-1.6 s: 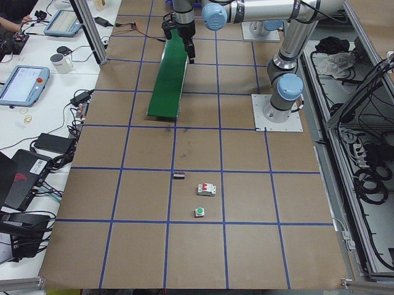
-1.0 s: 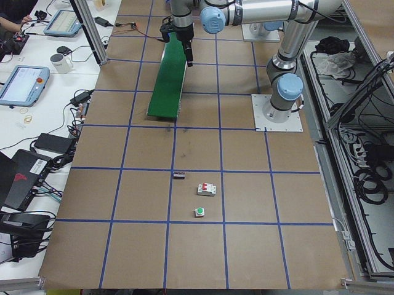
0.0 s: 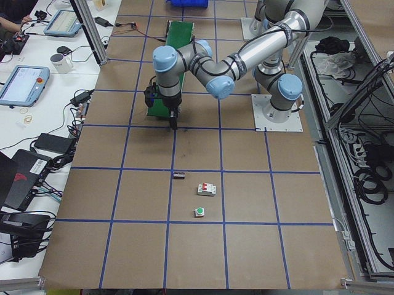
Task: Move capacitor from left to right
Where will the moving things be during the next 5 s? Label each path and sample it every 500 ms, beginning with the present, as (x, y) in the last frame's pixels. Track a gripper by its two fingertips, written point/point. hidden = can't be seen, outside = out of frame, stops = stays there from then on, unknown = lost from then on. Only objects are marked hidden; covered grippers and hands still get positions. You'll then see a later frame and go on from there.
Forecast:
small dark cylindrical capacitor: (179, 176) (179, 176) (179, 176) (179, 176) (179, 176) (179, 176) (179, 176) (179, 176) (180, 177) (176, 160) (172, 137)
robot's left gripper: (175, 129)/(176, 113) (173, 166)/(176, 149) (175, 177)/(177, 160) (175, 180)/(178, 164) (175, 180)/(178, 165) (176, 180)/(178, 166) (176, 180)/(178, 167) (177, 179)/(178, 169) (179, 179)/(180, 173) (174, 166)/(174, 161) (168, 129)/(169, 124)

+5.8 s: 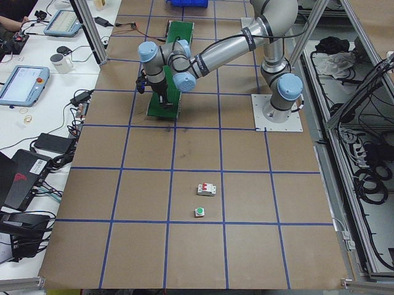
small dark cylindrical capacitor: (167, 104) (165, 105) (166, 101) (167, 96) (168, 91) (169, 85) (170, 80) (171, 75) (173, 70) (174, 64) (175, 59)
robot's left gripper: (167, 108)/(167, 103) (165, 107)/(165, 103) (165, 106)/(165, 101) (168, 93)/(170, 81) (176, 62)/(178, 51) (186, 46)/(187, 35) (188, 41)/(189, 29) (189, 40)/(190, 27) stops
robot's right gripper: outside outside outside (182, 12)/(183, 6) (183, 20)/(184, 15) (183, 23)/(185, 18) (184, 25)/(185, 19) (184, 25)/(185, 20) stops

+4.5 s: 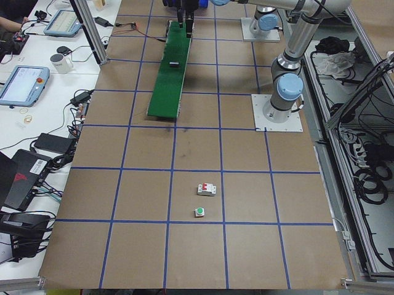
small dark cylindrical capacitor: (174, 64) (175, 59) (176, 54) (177, 50) (178, 45) (179, 41) (180, 36) (180, 32) (175, 13) hidden hidden
robot's right gripper: (184, 26)/(185, 20) (184, 28)/(185, 23) (184, 29)/(185, 23) (184, 29)/(186, 23) (184, 32)/(186, 26) (184, 35)/(187, 29) (185, 36)/(187, 30) (186, 32)/(186, 29) (181, 13)/(181, 10) outside outside

